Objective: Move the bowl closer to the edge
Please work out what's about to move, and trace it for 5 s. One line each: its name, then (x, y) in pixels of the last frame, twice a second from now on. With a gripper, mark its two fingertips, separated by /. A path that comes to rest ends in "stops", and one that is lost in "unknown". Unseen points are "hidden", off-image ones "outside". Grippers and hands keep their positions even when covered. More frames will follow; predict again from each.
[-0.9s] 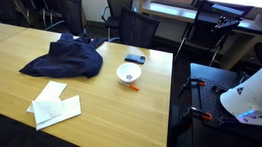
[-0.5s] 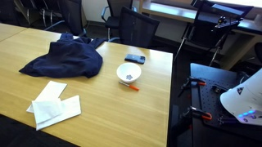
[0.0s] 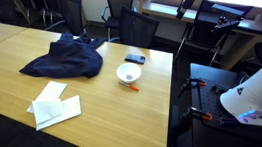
white bowl: (129, 73) (129, 73) (129, 73) (129, 73) (129, 73) (129, 73) (129, 72) (130, 67) (146, 63) (151, 66) (155, 68)
gripper: (178, 12)/(177, 18) (148, 47)/(143, 61) (132, 60)/(128, 74) (126, 69)/(124, 83) (128, 73)/(126, 84) (127, 78)/(126, 81) (126, 78)/(126, 79) (127, 75)/(127, 76) (143, 72)/(143, 73) (149, 72)/(148, 73) (151, 73)/(150, 74)

